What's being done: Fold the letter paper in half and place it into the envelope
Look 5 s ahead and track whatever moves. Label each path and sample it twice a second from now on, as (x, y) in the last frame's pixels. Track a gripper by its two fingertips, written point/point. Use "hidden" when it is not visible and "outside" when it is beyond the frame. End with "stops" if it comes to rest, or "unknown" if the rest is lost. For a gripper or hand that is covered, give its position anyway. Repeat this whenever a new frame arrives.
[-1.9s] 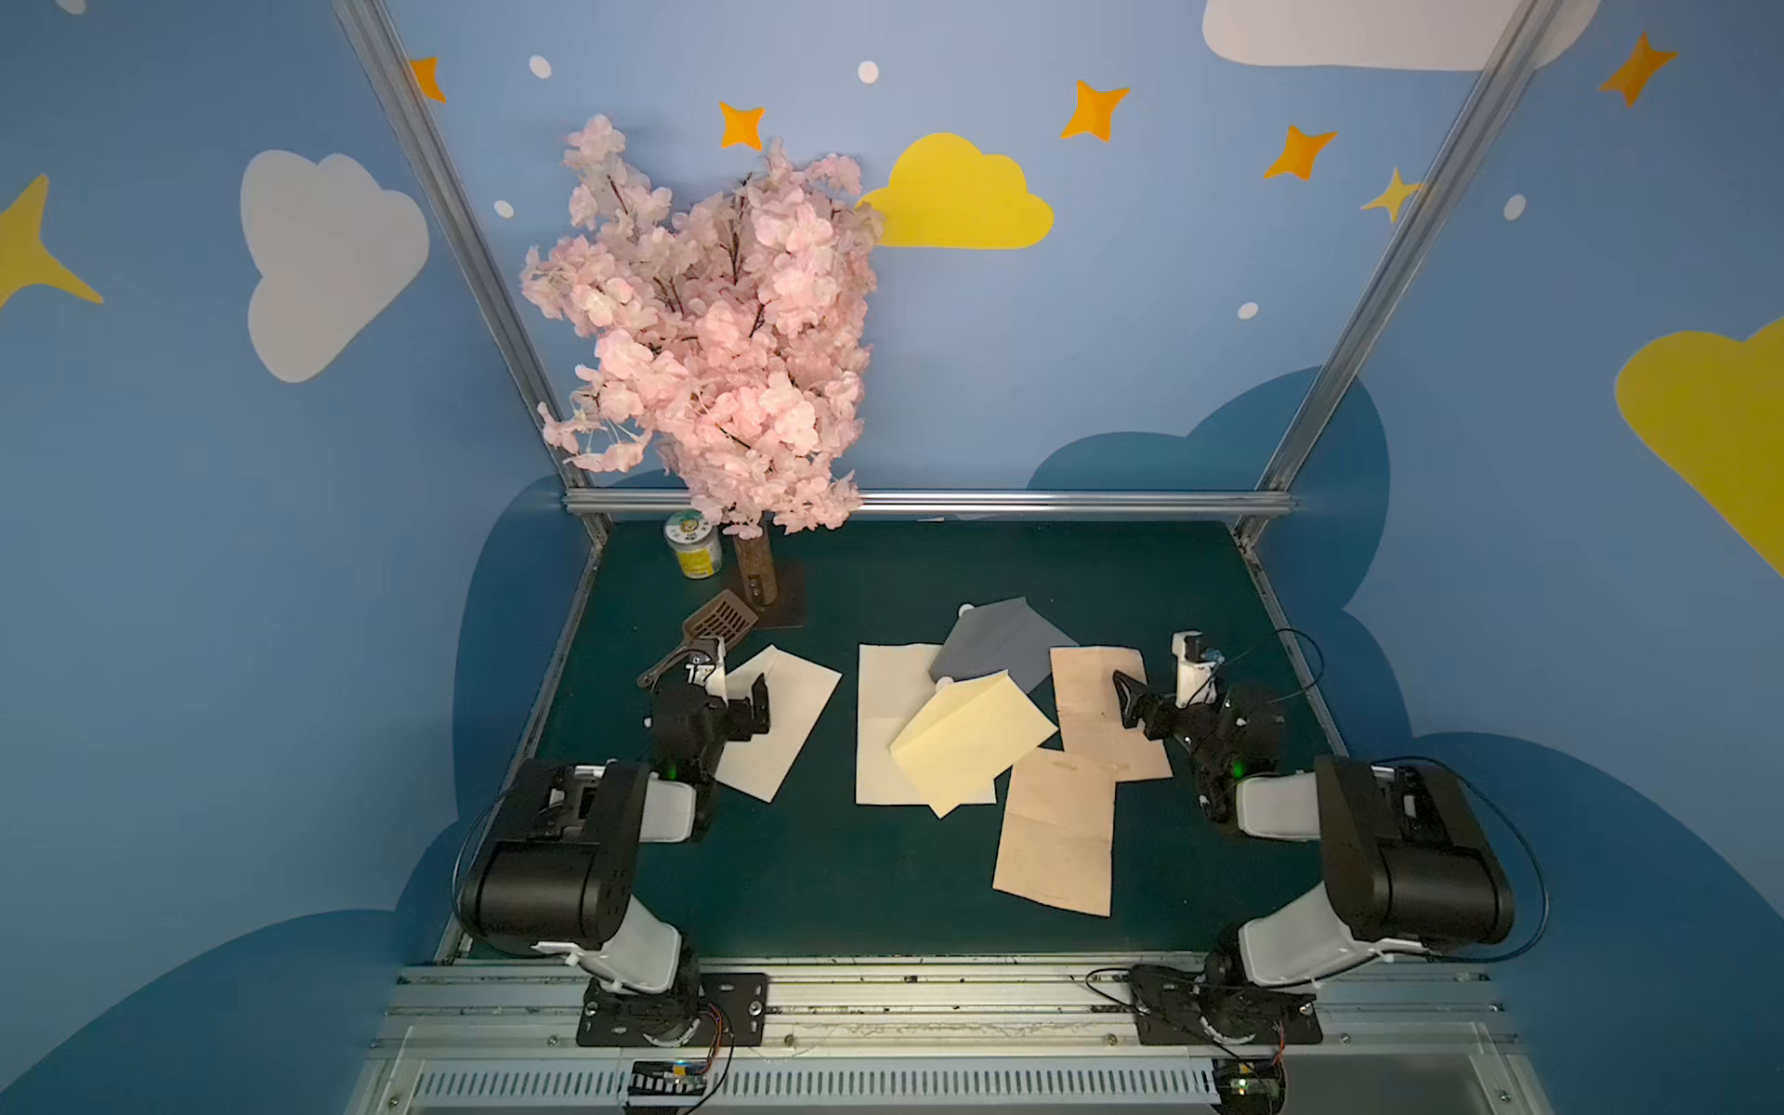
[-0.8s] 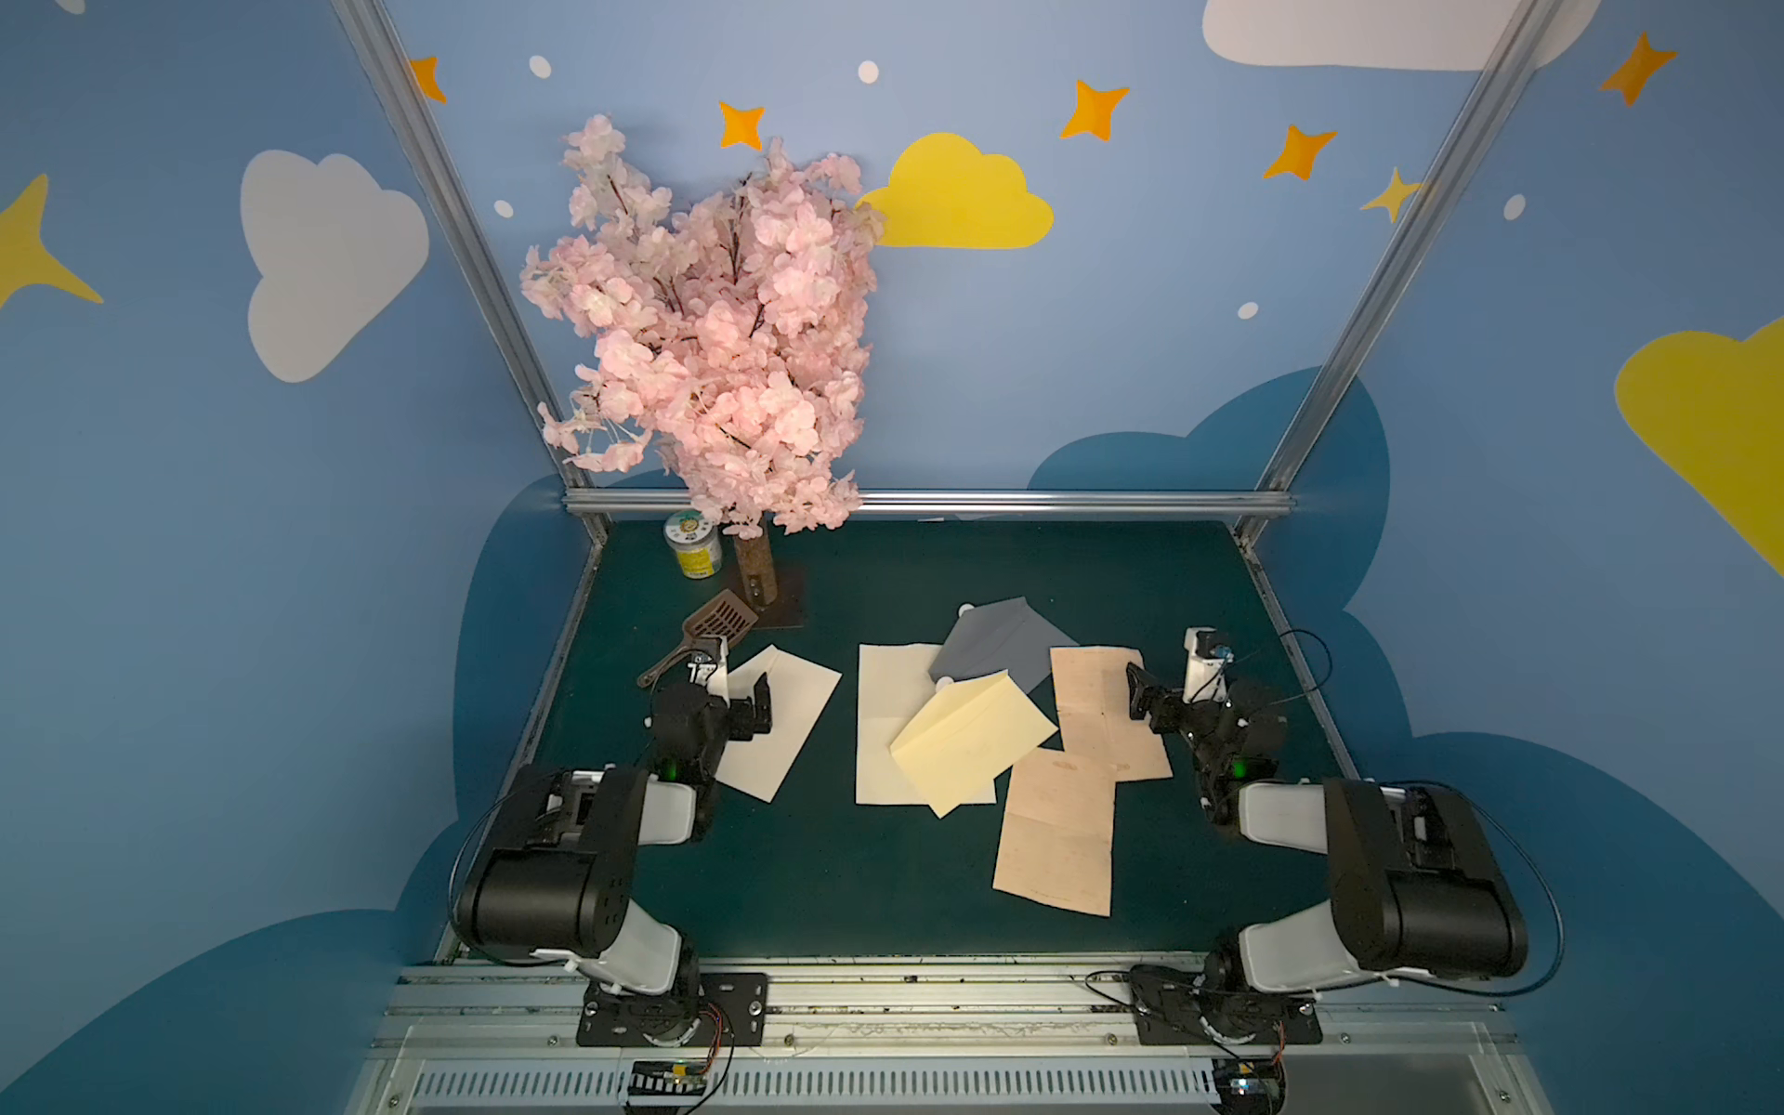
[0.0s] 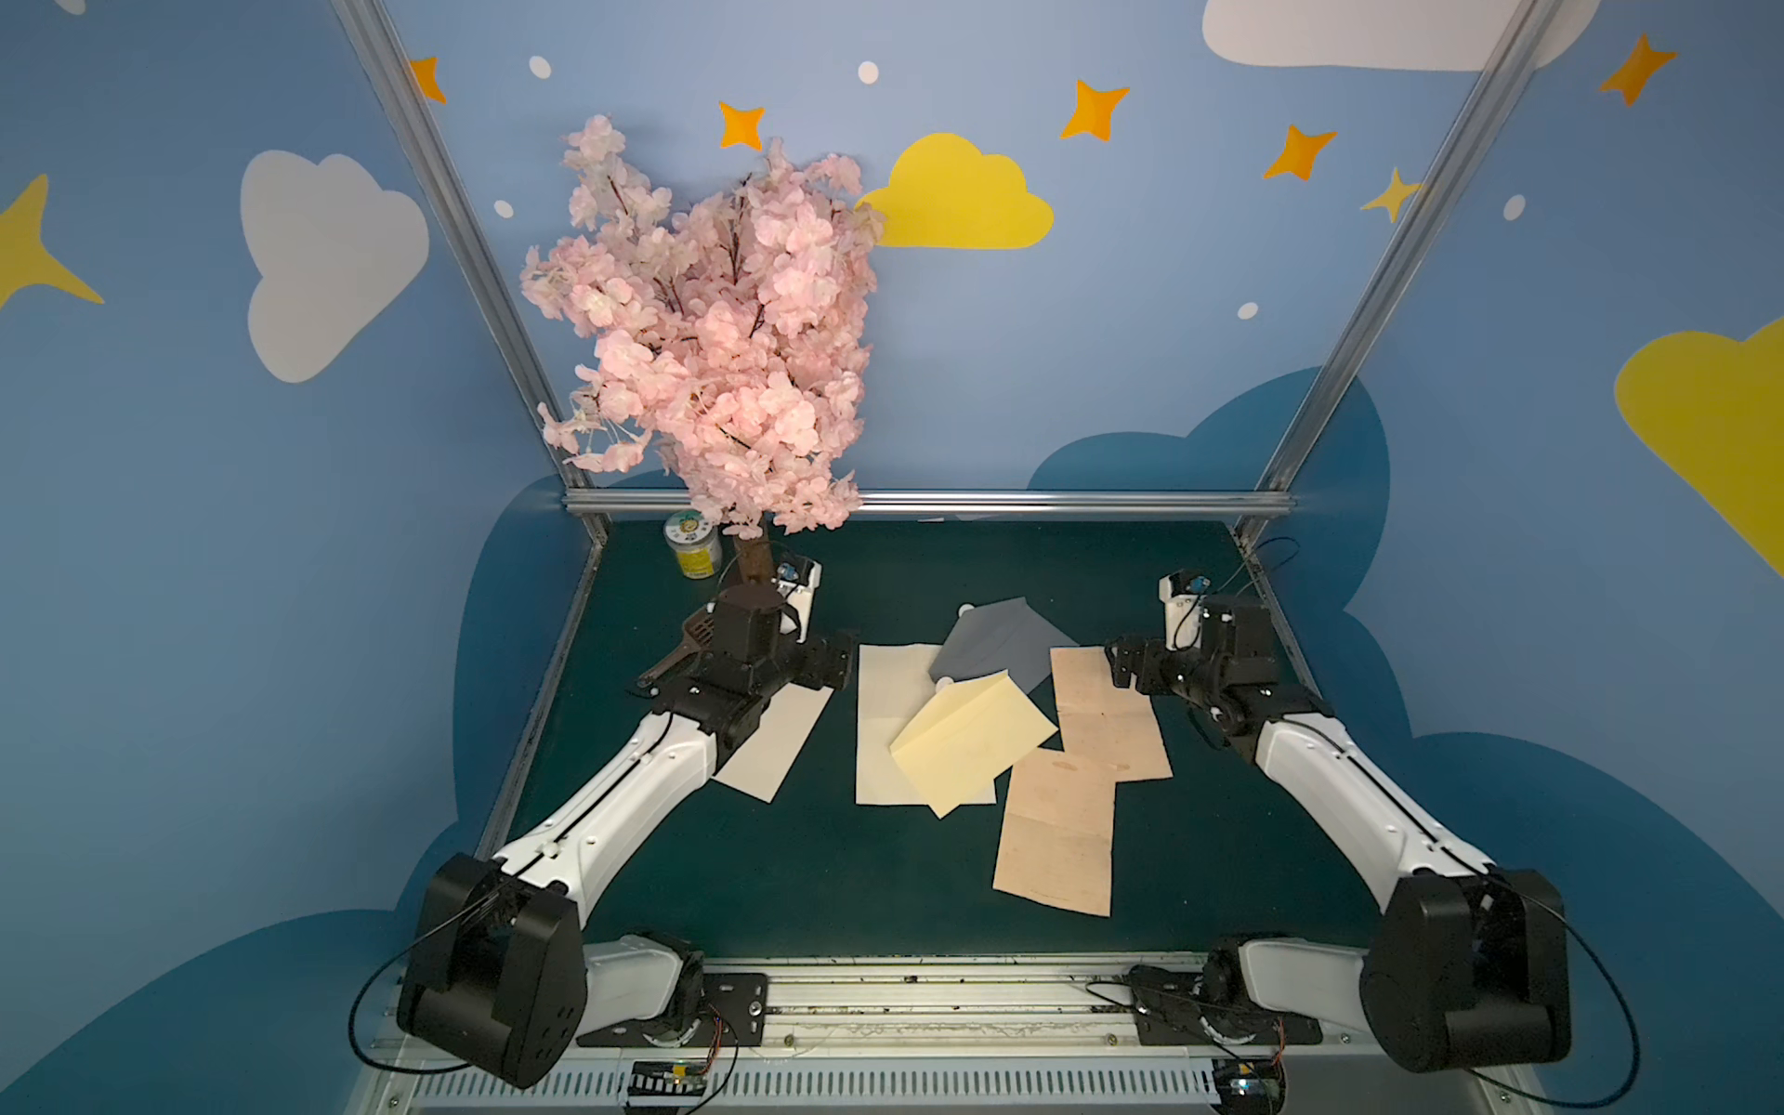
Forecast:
robot's left gripper: (790, 616)/(854, 635) (921, 698)/(982, 734) (971, 771)/(1032, 811) (1006, 763)/(1066, 801) (1008, 740)/(1066, 771) (1006, 738)/(1065, 767) (1002, 737)/(1061, 764) (1001, 729)/(1059, 754) (1004, 697)/(1061, 714) (1069, 661)/(1103, 656) (1098, 674)/(1110, 671)
robot's right gripper: (1110, 646)/(1171, 647) (1086, 690)/(1148, 699) (1090, 740)/(1153, 759) (1149, 756)/(1191, 788) (1153, 758)/(1176, 784) (1149, 753)/(1168, 776) (1147, 750)/(1164, 774) (1160, 767)/(1160, 767) (1175, 725)/(1175, 725) (1166, 746)/(1166, 746) (1186, 757)/(1186, 757)

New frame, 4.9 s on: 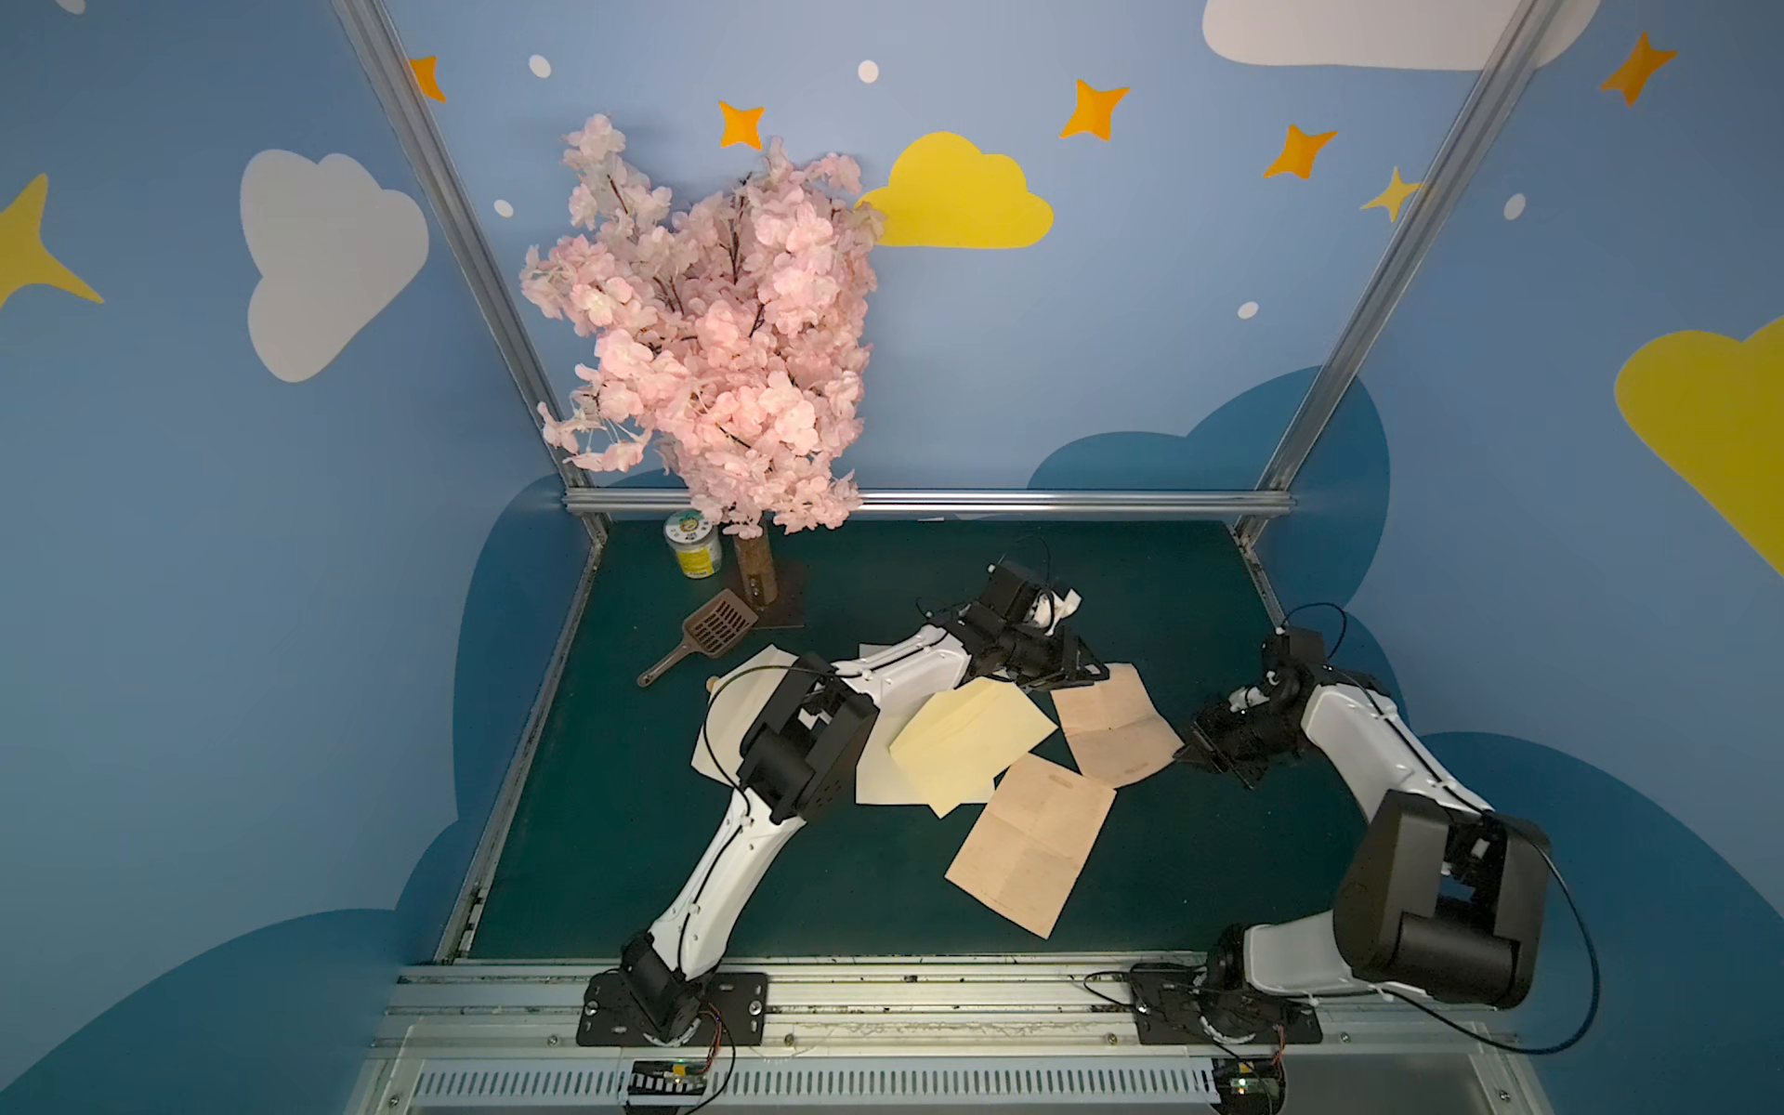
robot's left gripper: (1095, 675)/(1107, 672) (1106, 685)/(1114, 683) (1107, 702)/(1107, 702) (1099, 674)/(1099, 674) (1073, 707)/(1073, 707) (1069, 707)/(1069, 707) (1061, 709)/(1061, 709) (1057, 708)/(1057, 708) (1043, 703)/(1044, 703) (1029, 669)/(1029, 669) (1064, 686)/(1064, 686)
robot's right gripper: (1180, 755)/(1180, 755) (1196, 745)/(1196, 745) (1190, 748)/(1190, 748) (1184, 759)/(1184, 759) (1176, 757)/(1176, 757) (1147, 708)/(1159, 731) (1130, 683)/(1139, 713) (1122, 688)/(1125, 699) (1118, 707)/(1118, 710) stops

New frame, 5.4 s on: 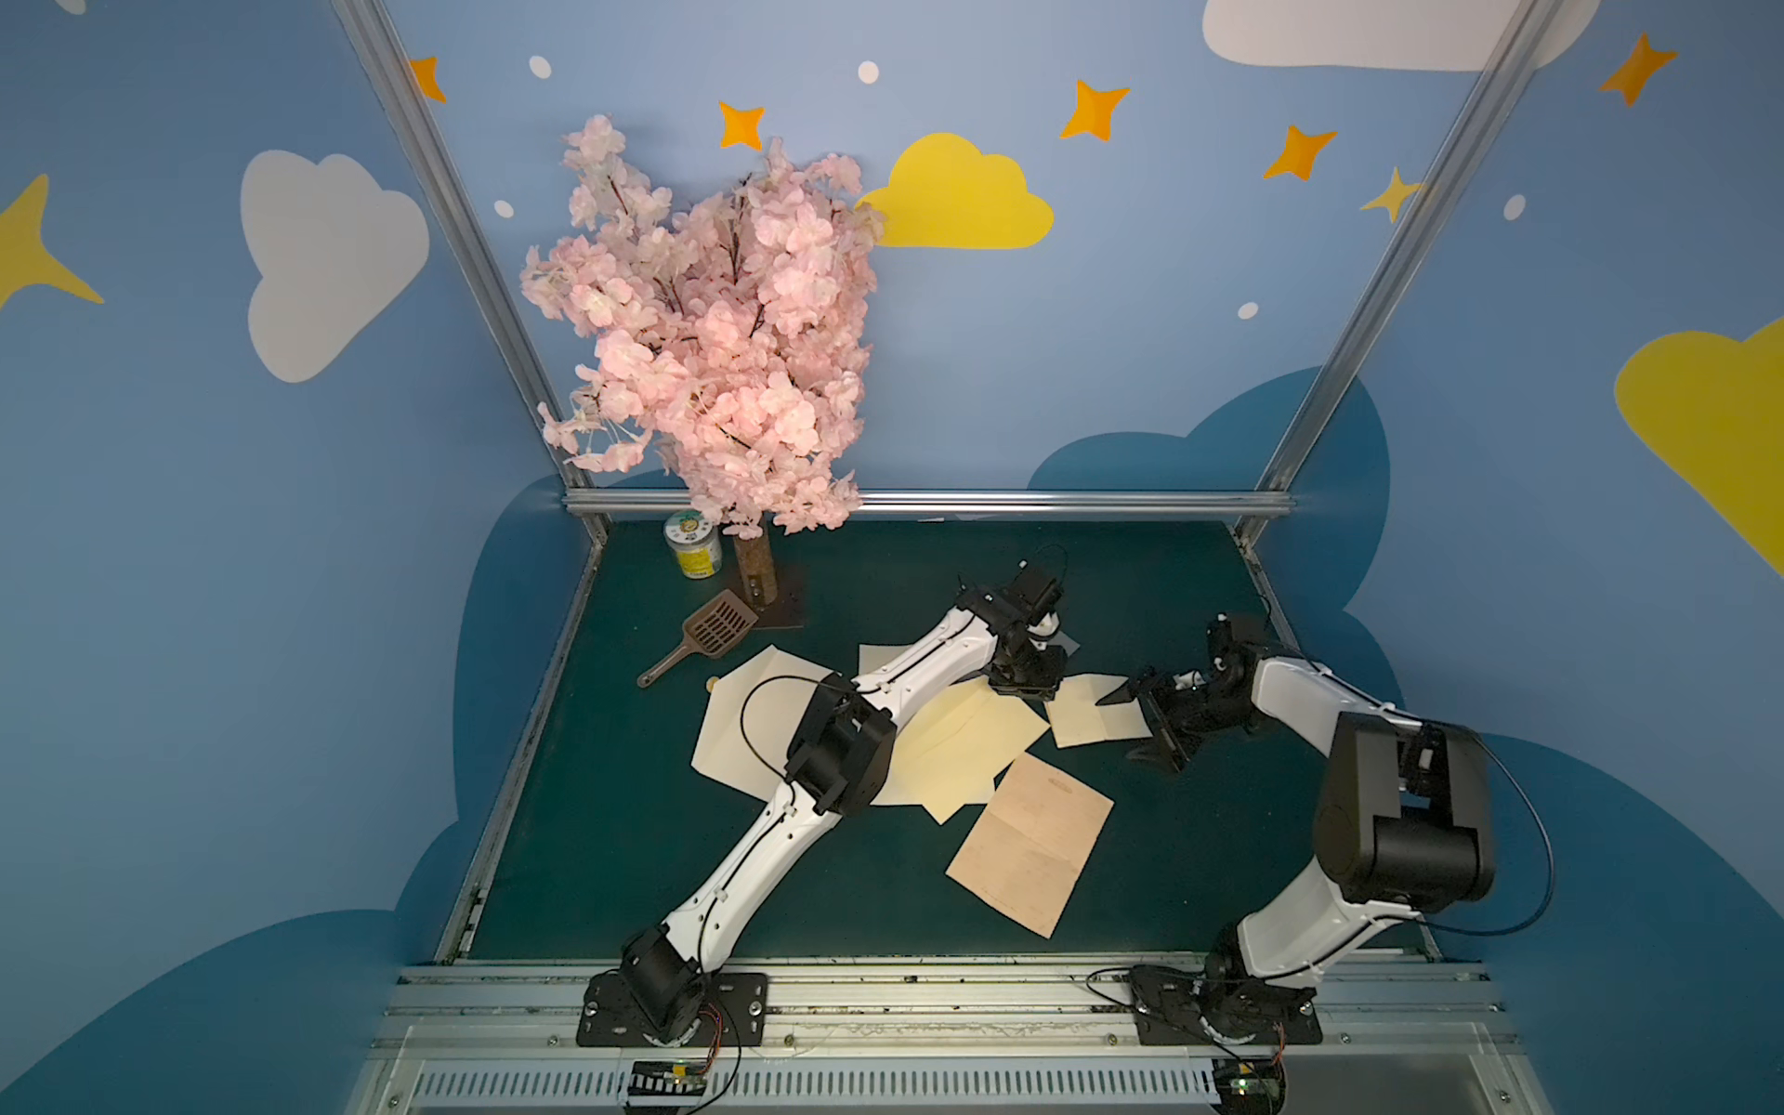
peach letter paper: (1096, 711) (1093, 711) (1092, 709) (1087, 701) (1084, 694) (1081, 694) (1080, 694) (1080, 693) (1083, 690) (1086, 668) (1081, 641)
robot's left gripper: (1052, 694)/(1052, 694) (1044, 696)/(1045, 696) (1040, 699)/(1040, 699) (1040, 699)/(1041, 699) (1037, 699)/(1037, 699) (1039, 680)/(1039, 680) (1056, 669)/(1057, 669) (1048, 679)/(1048, 679) (1047, 683)/(1047, 683) (1039, 681)/(1044, 681) (1006, 645)/(1056, 635)
robot's right gripper: (1101, 705)/(1129, 753) (1094, 702)/(1112, 748) (1093, 701)/(1108, 739) (1097, 713)/(1102, 723) (1098, 711)/(1107, 725) (1093, 702)/(1114, 738) (1088, 690)/(1112, 733) (1083, 680)/(1102, 717) (1088, 699)/(1093, 709) (1088, 687)/(1088, 687) (1094, 645)/(1094, 645)

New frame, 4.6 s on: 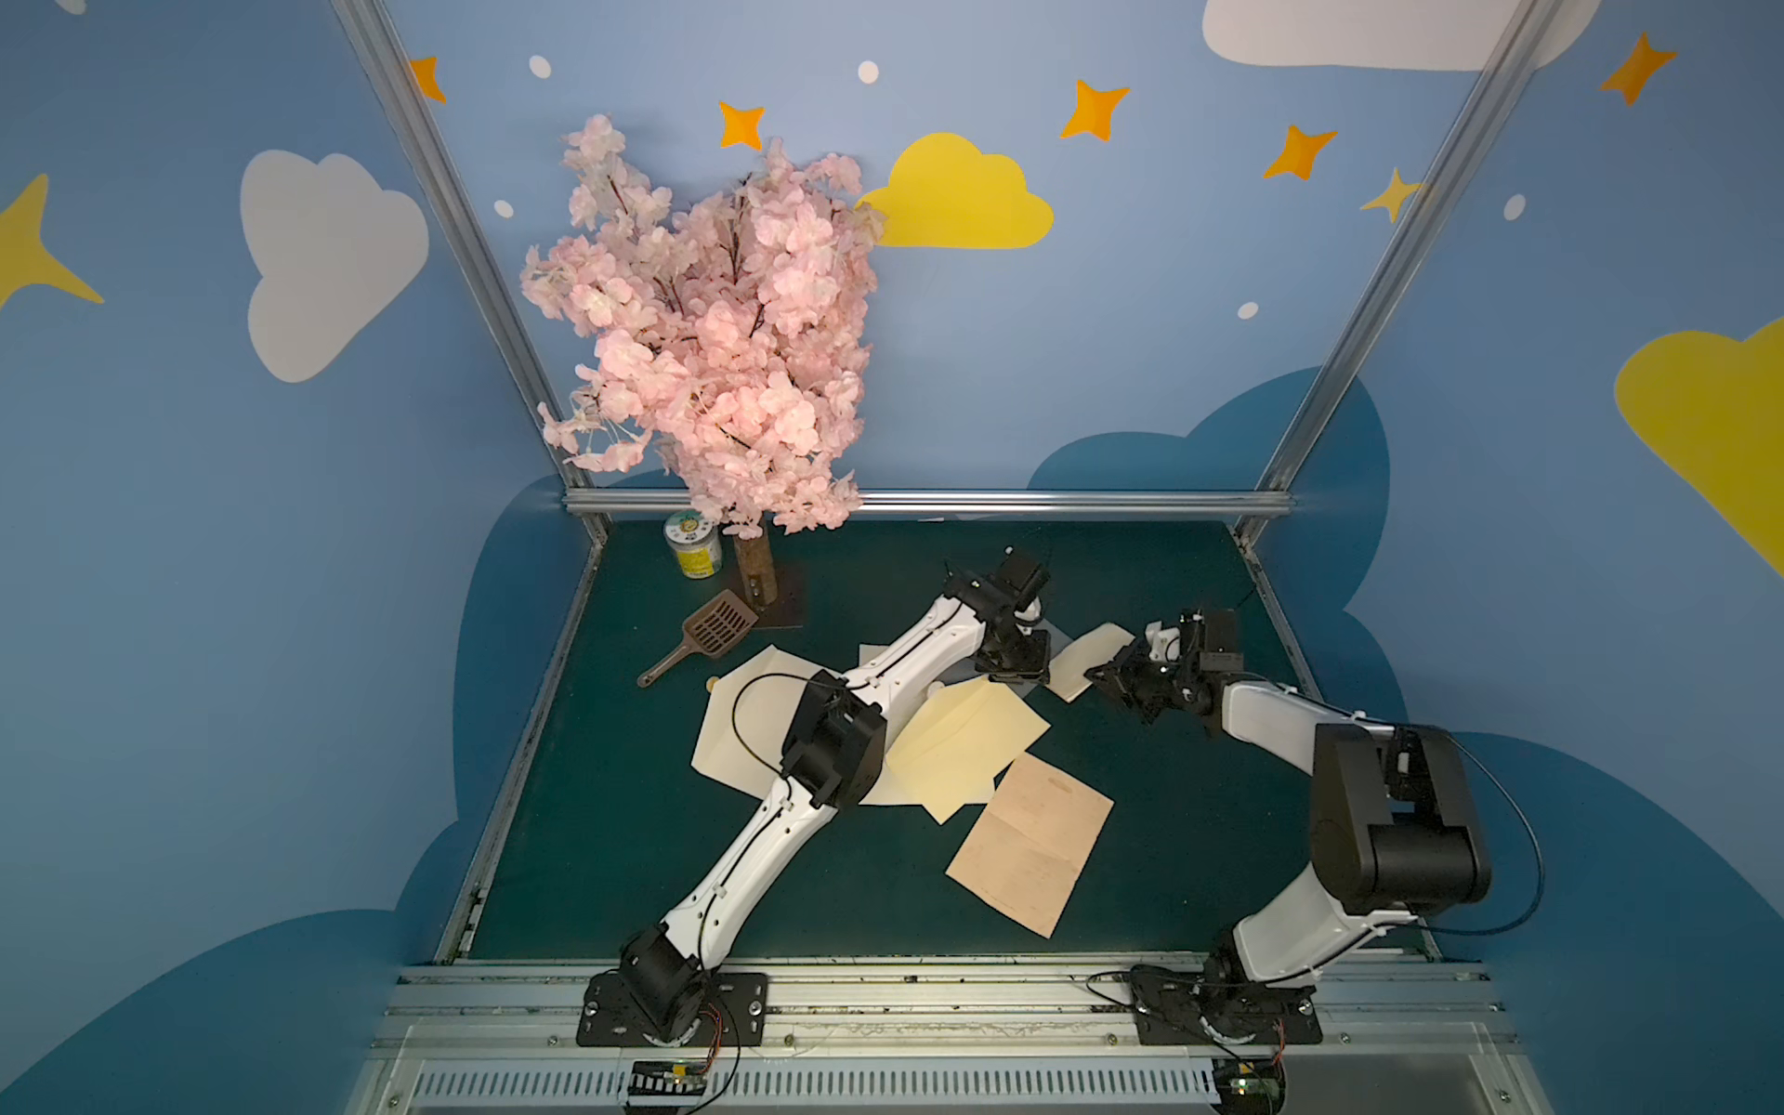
peach letter paper: (1087, 661) (1079, 634) (1071, 616) (1063, 619) (1059, 622) (1054, 610) stops
robot's left gripper: (1022, 676)/(1045, 677) (1014, 646)/(1062, 633) (1003, 671)/(1035, 644) (1009, 629)/(1037, 600) (1012, 626)/(1038, 595) (1022, 618)/(1043, 588) (1032, 610)/(1032, 610) (1026, 619)/(1026, 619) stops
robot's right gripper: (1091, 673)/(1091, 673) (1093, 635)/(1093, 635) (1073, 623)/(1073, 623) (1070, 642)/(1070, 642) (1070, 628)/(1070, 628) (1058, 615)/(1058, 615) (1050, 616)/(1050, 616) (1050, 622)/(1050, 622) (1060, 619)/(1061, 624) (1076, 620)/(1076, 620) (1091, 619)/(1091, 620)

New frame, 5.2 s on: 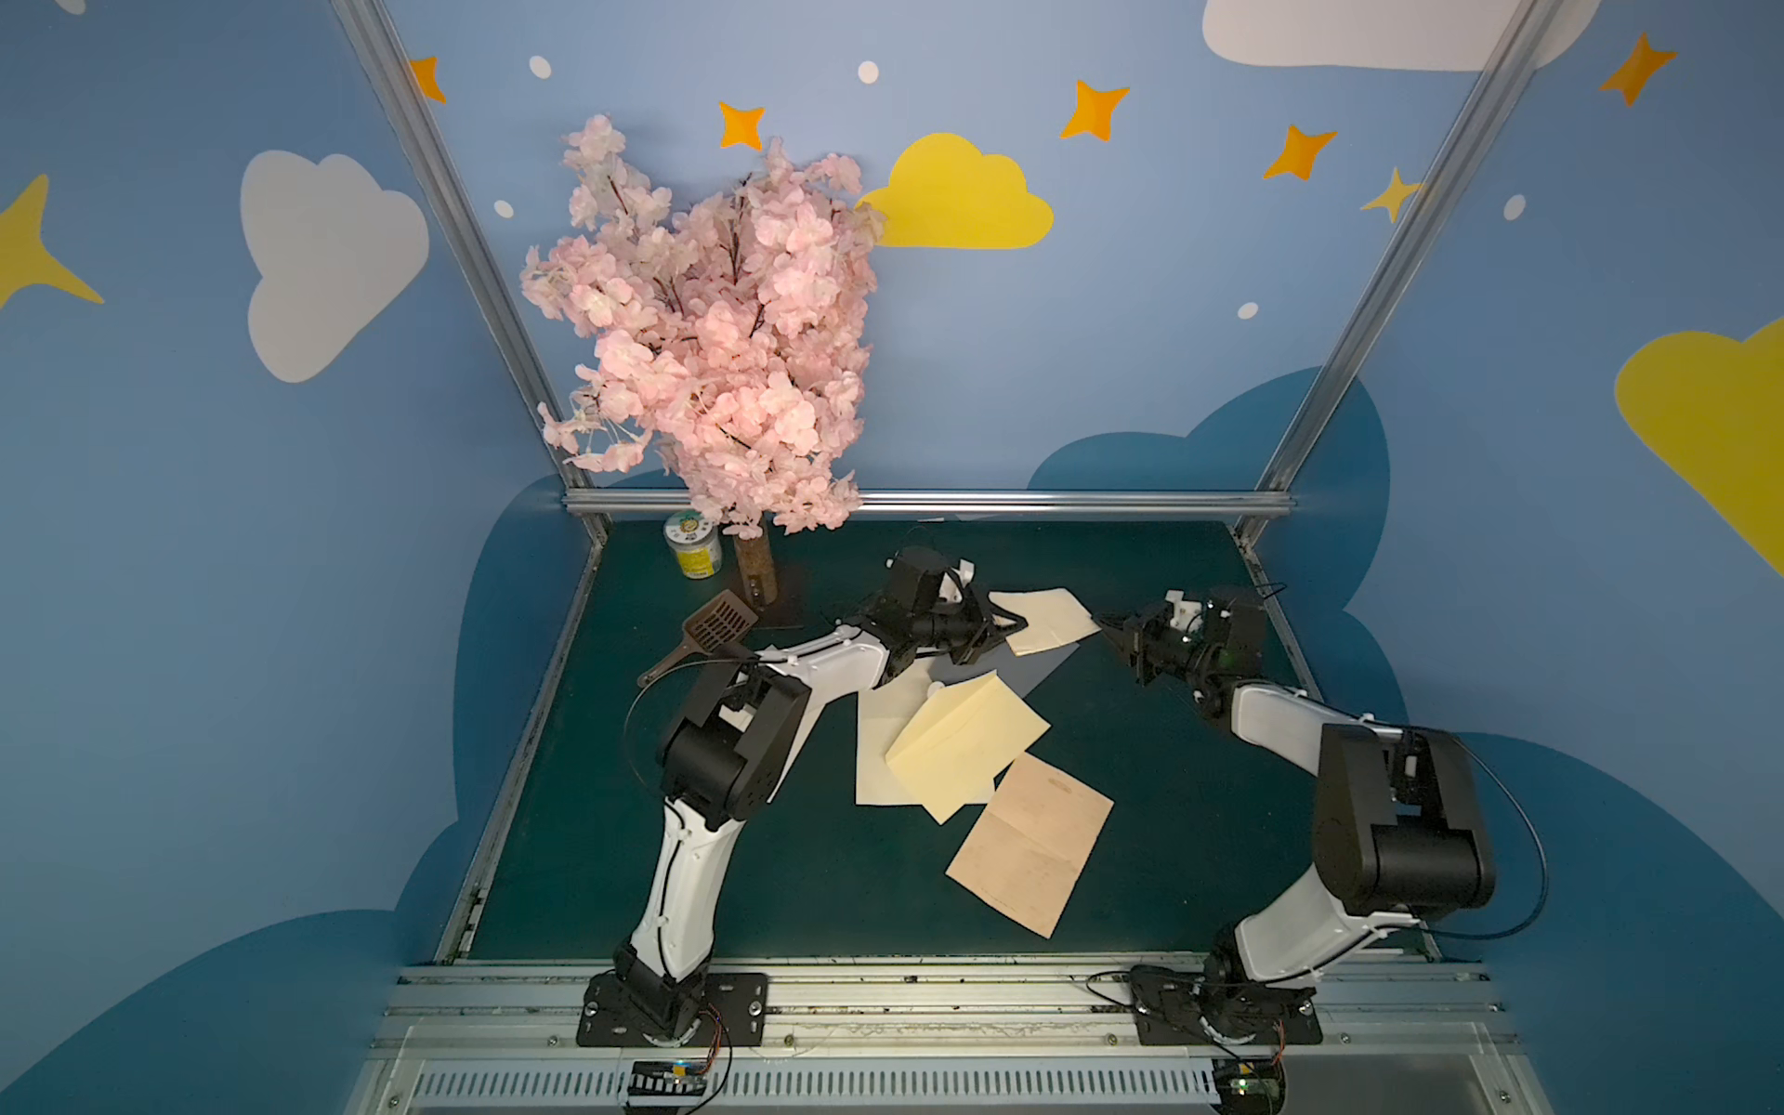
peach letter paper: (1045, 619) (1045, 619) (1043, 619) (1048, 644) (1031, 644) (1034, 649) (1035, 648) (1026, 642) (1012, 644) (1012, 652) (1009, 627)
robot's left gripper: (1024, 621)/(1024, 621) (1024, 621)/(1024, 621) (1025, 618)/(1025, 618) (1029, 642)/(1029, 642) (1036, 643)/(1036, 643) (1042, 645)/(1042, 645) (1007, 646)/(1021, 614) (993, 639)/(1013, 614) (1002, 634)/(1010, 625) (1001, 629)/(1001, 629) (987, 608)/(987, 608)
robot's right gripper: (1098, 617)/(1098, 620) (1097, 620)/(1097, 620) (1091, 599)/(1104, 634) (1054, 628)/(1084, 655) (1035, 654)/(1064, 675) (1029, 660)/(1041, 670) (1037, 661)/(1037, 661) (1027, 657)/(1027, 657) (1013, 663)/(1013, 663) (1010, 649)/(1018, 679) (1017, 613)/(1016, 636)

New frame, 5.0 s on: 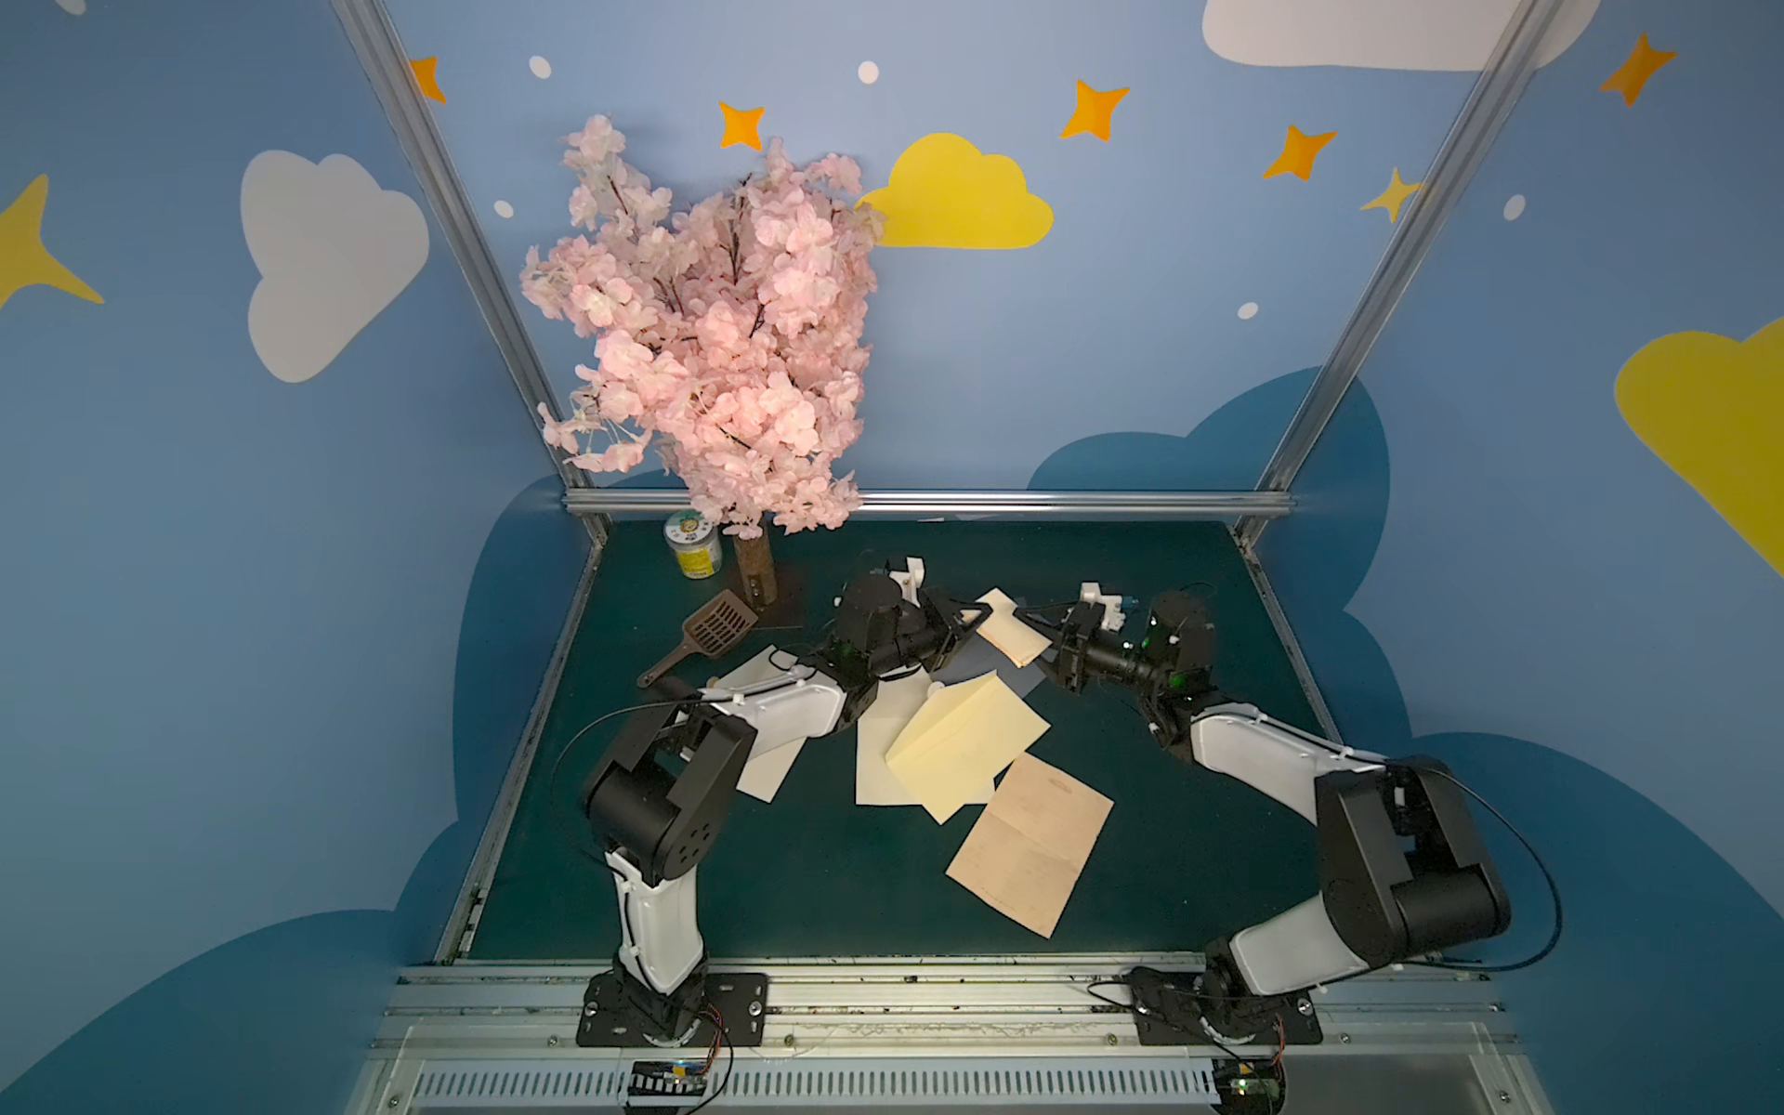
peach letter paper: (1009, 627) (1007, 613) (1002, 615) (996, 628) (989, 641) (990, 638) (992, 627) (990, 620) (992, 613) (1017, 616) (1045, 649)
robot's left gripper: (987, 608)/(987, 608) (981, 602)/(985, 591) (958, 616)/(976, 582) (962, 619)/(980, 598) (969, 622)/(974, 615) (968, 614)/(968, 614) (977, 604)/(977, 604) (963, 606)/(963, 606) (963, 602)/(964, 602) (947, 628)/(979, 593) (896, 657)/(952, 656)
robot's right gripper: (1017, 613)/(1016, 636) (999, 625)/(999, 625) (1006, 610)/(1006, 610) (998, 622)/(998, 622) (989, 647)/(989, 647) (986, 637)/(996, 675) (994, 617)/(996, 642) (995, 612)/(996, 622) (992, 612)/(992, 616) (1018, 617)/(1018, 617) (1043, 650)/(1043, 650)

